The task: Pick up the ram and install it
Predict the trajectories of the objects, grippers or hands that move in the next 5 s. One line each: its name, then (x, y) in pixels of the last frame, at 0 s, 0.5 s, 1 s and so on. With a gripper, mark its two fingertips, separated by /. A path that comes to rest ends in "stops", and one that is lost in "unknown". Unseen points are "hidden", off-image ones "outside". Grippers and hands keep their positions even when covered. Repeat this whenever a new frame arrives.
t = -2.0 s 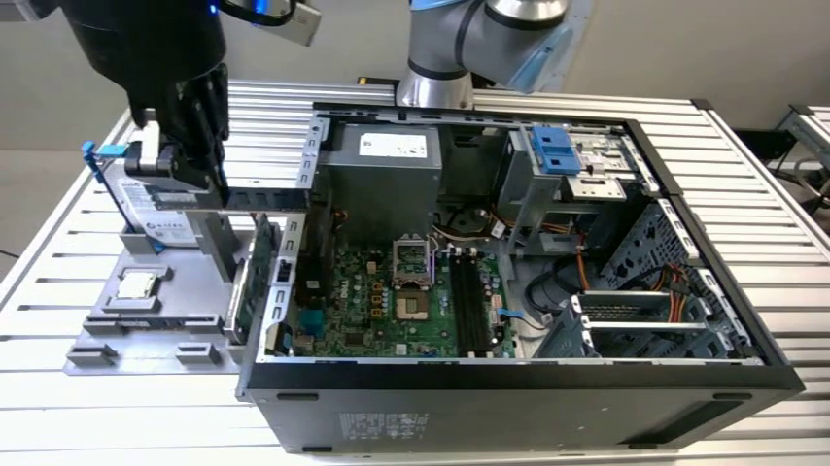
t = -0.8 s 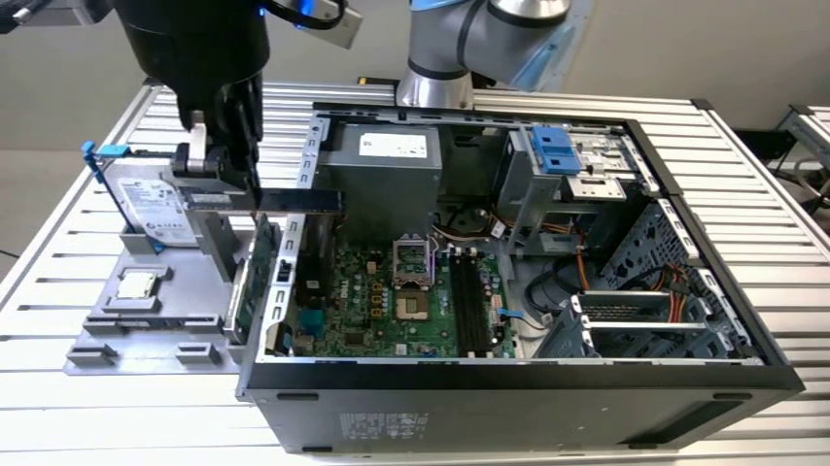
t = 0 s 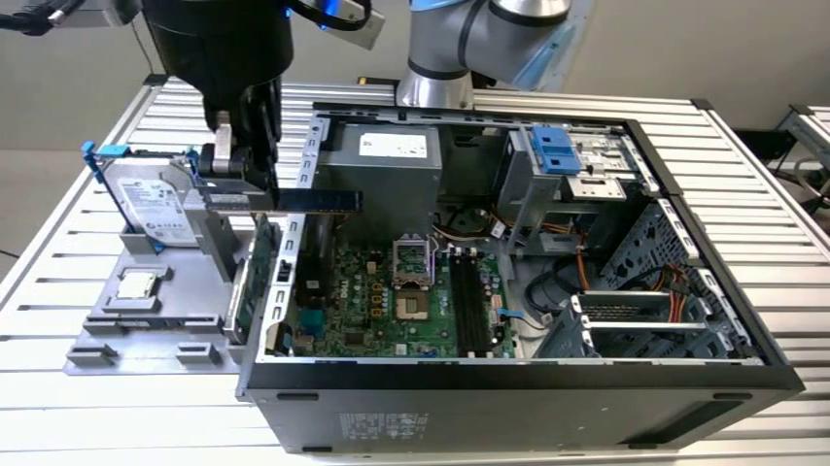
RAM stick: (281, 201) (294, 201) (306, 201) (320, 201) (336, 202) (352, 202) (368, 201) (384, 201) (399, 201) (417, 201) (435, 202)
gripper: (267, 202)/(267, 202) (279, 202)/(279, 202) (291, 202)/(291, 202) (306, 203)/(306, 203) (321, 203)/(321, 203) (336, 203)/(336, 203) (352, 203)/(352, 203) (368, 204)/(368, 204) (386, 204)/(386, 204) (403, 204)/(403, 204) (421, 204)/(421, 204)

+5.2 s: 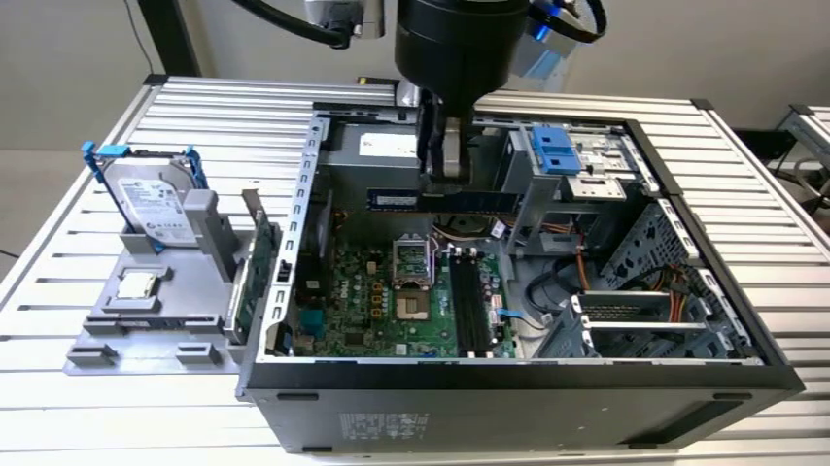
RAM stick: (442, 202) (461, 203) (479, 203) (497, 203) (515, 203) (532, 203) (545, 203) (553, 204) (560, 204) (568, 204) (571, 205)
gripper: (428, 205)/(428, 205) (445, 205)/(445, 205) (462, 205)/(462, 205) (480, 205)/(480, 205) (497, 206)/(497, 206) (515, 206)/(515, 206) (531, 206)/(531, 206) (548, 206)/(548, 206) stops

